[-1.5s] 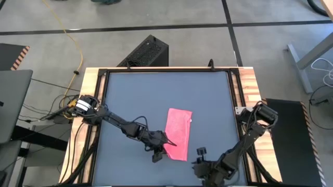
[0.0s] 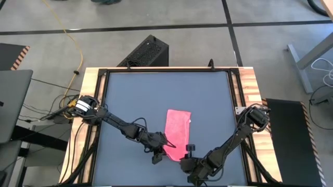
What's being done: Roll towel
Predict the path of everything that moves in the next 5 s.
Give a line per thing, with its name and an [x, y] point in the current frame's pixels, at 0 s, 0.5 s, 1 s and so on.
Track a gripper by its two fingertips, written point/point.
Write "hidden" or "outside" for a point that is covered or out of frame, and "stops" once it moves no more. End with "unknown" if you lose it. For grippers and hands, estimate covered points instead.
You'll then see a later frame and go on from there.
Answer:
pink towel: [177, 135] [177, 134] [177, 134] [176, 134] [176, 134] [178, 136] [181, 141] [182, 143] [181, 143] [181, 142] [181, 145]
robot's right gripper: [180, 163]/[180, 159] [180, 163]/[180, 159] [181, 160]/[182, 156] [183, 159]/[184, 155] [184, 156]/[184, 155] [188, 162]/[188, 161] [191, 165]/[191, 164] [190, 167]/[190, 166] [188, 167]/[188, 167] [186, 162]/[186, 162] [188, 168]/[188, 168]

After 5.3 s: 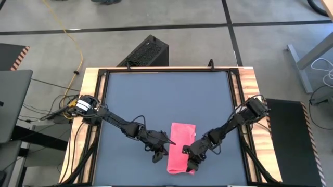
robot's left gripper: [168, 154]/[168, 154] [170, 154]/[170, 154] [167, 158]/[167, 158] [169, 158]/[169, 158] [169, 164]/[169, 164] [166, 165]/[165, 168] [170, 156]/[168, 162] [169, 157]/[167, 163] [173, 161]/[171, 167] [167, 172]/[164, 177] [171, 172]/[168, 177]
robot's right gripper: [187, 173]/[187, 173] [188, 168]/[188, 168] [187, 163]/[187, 163] [186, 162]/[186, 162] stops

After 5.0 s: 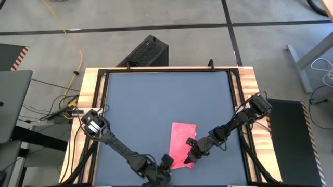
robot's left gripper: [171, 172]/[168, 177] [174, 164]/[172, 169] [173, 160]/[171, 166] [172, 160]/[170, 166] [171, 160]/[170, 166] [172, 160]/[171, 165] [175, 159]/[173, 164] [175, 159]/[173, 164] [175, 159]/[173, 164] [179, 158]/[178, 164] [179, 159]/[178, 165]
robot's right gripper: [185, 161]/[186, 160] [187, 163]/[187, 162] [187, 163]/[187, 162] [186, 162]/[187, 161] [192, 152]/[193, 151] [191, 154]/[194, 150] [187, 152]/[190, 148] [187, 156]/[189, 152] [193, 152]/[193, 147] [191, 164]/[191, 160] [199, 160]/[198, 157]

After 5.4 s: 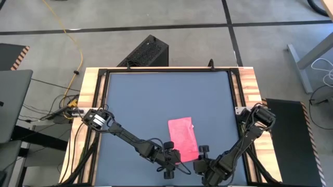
robot's right gripper: [196, 163]/[196, 159] [193, 159]/[192, 152] [194, 158]/[193, 152] [192, 158]/[192, 152] [192, 160]/[192, 154] [196, 160]/[196, 153] [196, 159]/[196, 153] [195, 156]/[196, 152] stops

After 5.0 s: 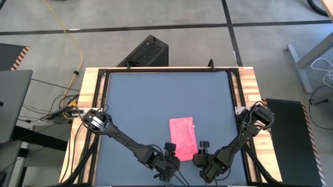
pink towel: [184, 139] [184, 139] [184, 139] [184, 139] [184, 139] [183, 140] [184, 142] [186, 145] [186, 146] [186, 148] [187, 150]
robot's left gripper: [178, 158]/[177, 164] [177, 158]/[177, 164] [176, 157]/[176, 163] [176, 157]/[176, 162] [176, 160]/[176, 160] [175, 162]/[175, 162] [175, 164]/[175, 164] [176, 168]/[176, 168] [176, 170]/[176, 170] [178, 172]/[178, 172] [178, 174]/[178, 174]
robot's right gripper: [195, 156]/[195, 152] [195, 156]/[195, 152] [195, 156]/[195, 152] [195, 156]/[195, 152] [195, 156]/[195, 152] [196, 158]/[197, 155] [199, 159]/[199, 159] [202, 164]/[202, 163] [203, 167]/[203, 166] stops

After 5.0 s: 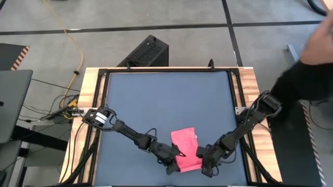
pink towel: [187, 150] [186, 148] [185, 147] [183, 146] stops
robot's left gripper: [178, 174]/[178, 174] [175, 171]/[175, 171] [173, 168]/[173, 168] [173, 168]/[173, 168] [172, 167]/[172, 167] [171, 167]/[171, 167] [171, 168]/[171, 168] [170, 163]/[170, 163] [176, 168]/[176, 168] [179, 169]/[179, 169] [181, 169]/[181, 169]
robot's right gripper: [204, 168]/[204, 168] [202, 166]/[202, 166] [202, 167]/[202, 166] [200, 160]/[200, 159] [200, 159]/[201, 159] [199, 160]/[201, 157] stops

